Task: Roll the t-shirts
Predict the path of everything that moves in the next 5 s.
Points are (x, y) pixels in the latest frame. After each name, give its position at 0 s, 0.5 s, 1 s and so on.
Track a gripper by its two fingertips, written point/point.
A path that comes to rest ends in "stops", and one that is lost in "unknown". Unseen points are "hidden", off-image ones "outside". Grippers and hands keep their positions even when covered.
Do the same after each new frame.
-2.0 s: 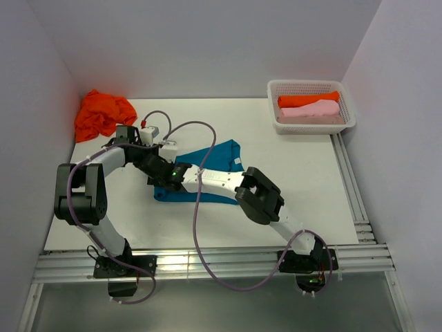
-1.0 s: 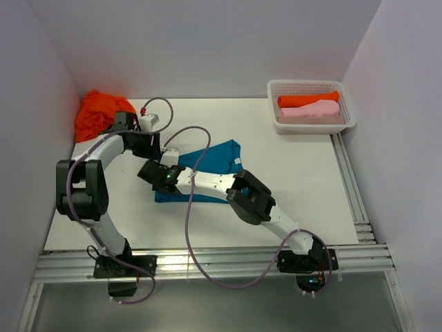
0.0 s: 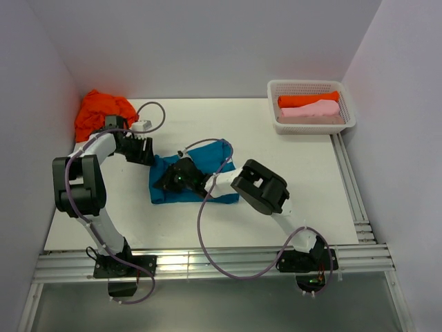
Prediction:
robot's left gripper: (147, 163)/(156, 164) (150, 169)/(155, 170) (150, 169)/(155, 170) (151, 169)/(156, 170) (151, 169)/(157, 170) (151, 169)/(158, 170) (152, 161)/(161, 162) (150, 147)/(159, 148) (146, 155)/(155, 155) (151, 168)/(158, 168) (157, 168)/(164, 169)
robot's right gripper: (154, 186)/(156, 187) (152, 186)/(159, 188) (149, 177)/(159, 178) (151, 178)/(161, 178) (144, 179)/(154, 178) (147, 181)/(157, 181) (151, 184)/(161, 183) (153, 185)/(161, 184) (158, 182)/(160, 183) (161, 181)/(162, 182) (163, 179)/(168, 183)

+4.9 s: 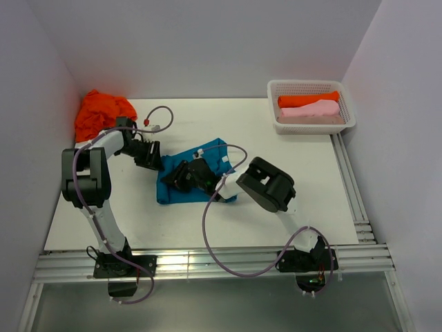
robot's left gripper: (157, 169)/(164, 169) (158, 168)/(166, 169) (159, 167)/(167, 169) (160, 166)/(169, 168) (160, 157)/(169, 159) (157, 150)/(166, 152) (155, 154)/(163, 156) (152, 162)/(160, 163) (163, 167)/(170, 169) (168, 166)/(176, 167) (168, 165)/(176, 167)
robot's right gripper: (162, 179)/(167, 183) (164, 175)/(172, 178) (156, 174)/(160, 174) (163, 181)/(169, 182) (165, 182)/(174, 183) (164, 183)/(174, 183) (169, 185)/(173, 185) (167, 183)/(170, 184) (169, 183)/(171, 185) (172, 182)/(175, 185) (173, 182)/(179, 185)

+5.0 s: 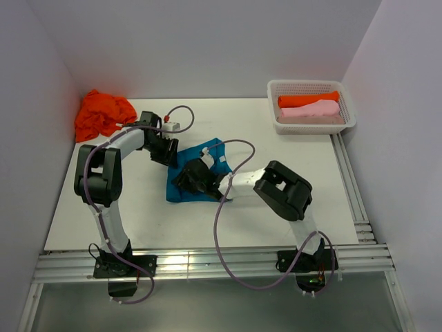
robot's left gripper: (168, 165)/(176, 167) (169, 163)/(177, 165) (169, 162)/(177, 164) (169, 162)/(178, 164) (169, 161)/(179, 164) (167, 147)/(177, 150) (158, 157)/(168, 159) (164, 166)/(173, 168) (168, 164)/(177, 167) stops
robot's right gripper: (173, 182)/(179, 185) (163, 172)/(171, 174) (166, 178)/(174, 178) (169, 180)/(178, 180) (171, 182)/(180, 182) (177, 184)/(179, 184) (175, 185)/(177, 186) (174, 184)/(175, 186) (174, 176)/(181, 180) (166, 172)/(173, 174) (173, 177)/(181, 178)

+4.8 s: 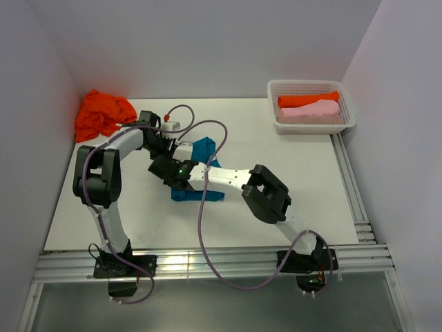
blue t-shirt: (197, 172) (197, 172) (197, 172) (195, 172) (186, 172) stops
robot's left gripper: (168, 164)/(177, 166) (168, 161)/(178, 164) (163, 147)/(174, 149) (156, 147)/(166, 149) (159, 158)/(168, 160) (164, 162)/(174, 164) (165, 160)/(175, 163) (165, 160)/(175, 162) (165, 160)/(175, 162) (165, 160)/(175, 162) (167, 156)/(179, 159)
robot's right gripper: (172, 178)/(180, 179) (172, 179)/(182, 180) (173, 182)/(184, 182) (176, 183)/(181, 183) (167, 183)/(171, 185) (172, 182)/(176, 186) (171, 175)/(180, 179) (167, 173)/(178, 175) (165, 175)/(175, 176) (167, 178)/(177, 178) (170, 181)/(181, 181)

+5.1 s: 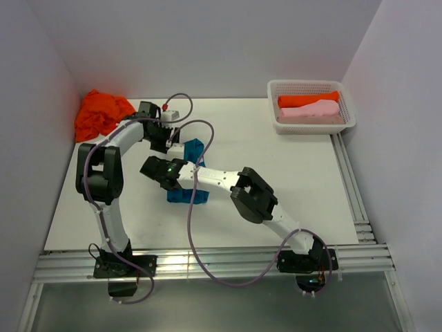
robot's left gripper: (168, 153)/(180, 155) (159, 146)/(171, 147) (163, 163)/(174, 164) (170, 165)/(181, 168) (171, 164)/(183, 167) (172, 163)/(183, 166) (172, 163)/(184, 166) (173, 163)/(185, 166) (174, 163)/(186, 166) (174, 147)/(187, 150) (165, 152)/(177, 154)
robot's right gripper: (171, 181)/(180, 182) (175, 183)/(179, 184) (175, 182)/(177, 184) (178, 180)/(182, 185) (170, 167)/(180, 170) (171, 178)/(182, 179) (174, 179)/(185, 180) (174, 182)/(186, 181) (180, 183)/(190, 182) (185, 183)/(189, 183) (180, 178)/(184, 179)

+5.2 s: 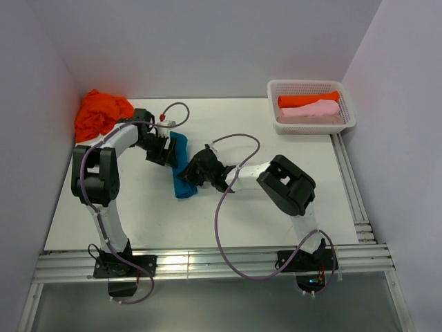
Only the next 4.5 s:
blue t-shirt: (182, 165) (184, 165) (185, 165) (185, 165) (185, 165) (186, 163) (192, 158) (208, 142) (270, 106) (311, 95)
robot's left gripper: (165, 164)/(177, 166) (170, 163)/(181, 167) (172, 163)/(183, 166) (173, 163)/(184, 167) (174, 163)/(184, 167) (163, 132)/(175, 136) (154, 126)/(167, 130) (156, 132)/(168, 135) (155, 136)/(167, 139) (155, 136)/(167, 139)
robot's right gripper: (179, 177)/(181, 179) (178, 175)/(186, 181) (187, 177)/(199, 185) (184, 168)/(196, 177) (187, 173)/(188, 173) (187, 172)/(187, 172) (193, 170)/(193, 170) (205, 152)/(205, 153) (269, 107)/(269, 108) (308, 98)/(307, 100)

